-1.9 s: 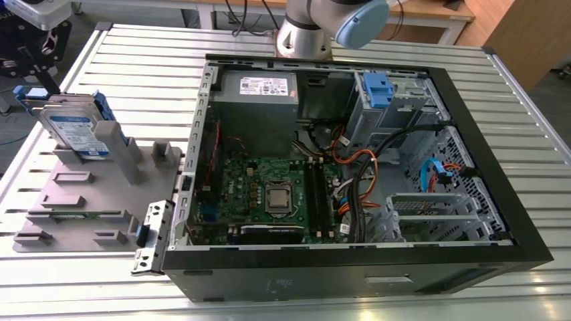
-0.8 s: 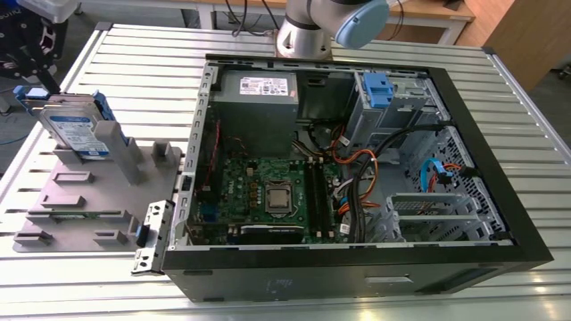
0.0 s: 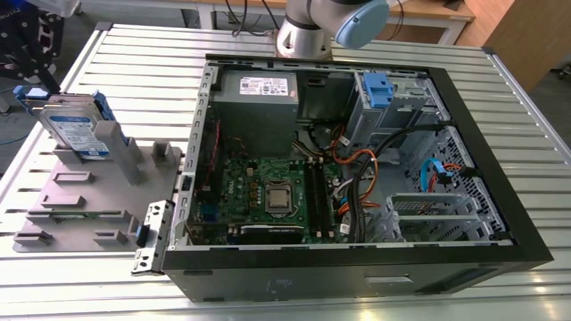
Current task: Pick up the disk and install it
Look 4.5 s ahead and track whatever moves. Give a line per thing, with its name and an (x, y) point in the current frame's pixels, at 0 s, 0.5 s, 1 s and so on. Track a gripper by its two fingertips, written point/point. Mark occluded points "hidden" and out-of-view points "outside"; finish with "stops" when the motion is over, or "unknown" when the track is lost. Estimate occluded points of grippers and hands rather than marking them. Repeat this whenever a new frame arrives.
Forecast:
black robot gripper: (54, 94)/(59, 91) (54, 94)/(59, 91) (54, 94)/(59, 90) (54, 94)/(59, 90) (54, 94)/(59, 90) (55, 94)/(60, 90) (58, 95)/(63, 91) (61, 95)/(65, 92) (63, 97)/(68, 93) (62, 98)/(71, 92)

